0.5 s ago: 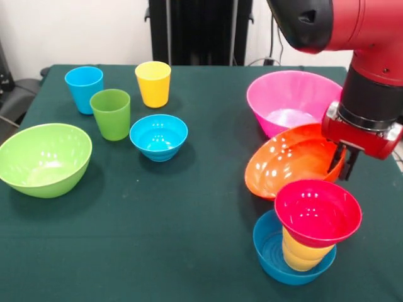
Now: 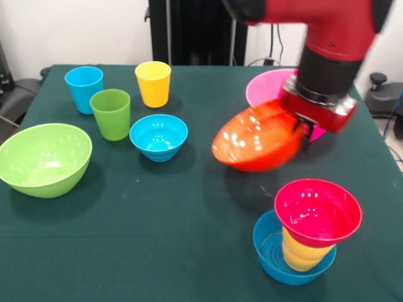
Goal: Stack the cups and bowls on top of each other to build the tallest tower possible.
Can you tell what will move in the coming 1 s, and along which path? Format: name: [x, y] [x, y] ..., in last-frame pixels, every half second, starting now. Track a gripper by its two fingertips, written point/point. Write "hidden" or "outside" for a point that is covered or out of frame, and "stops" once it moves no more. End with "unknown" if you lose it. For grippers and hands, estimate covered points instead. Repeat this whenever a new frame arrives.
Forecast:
orange bowl: [259, 135] [220, 115] [217, 115]
gripper: [304, 155]/[304, 155] [251, 130]/[251, 130] [256, 131]/[256, 131]

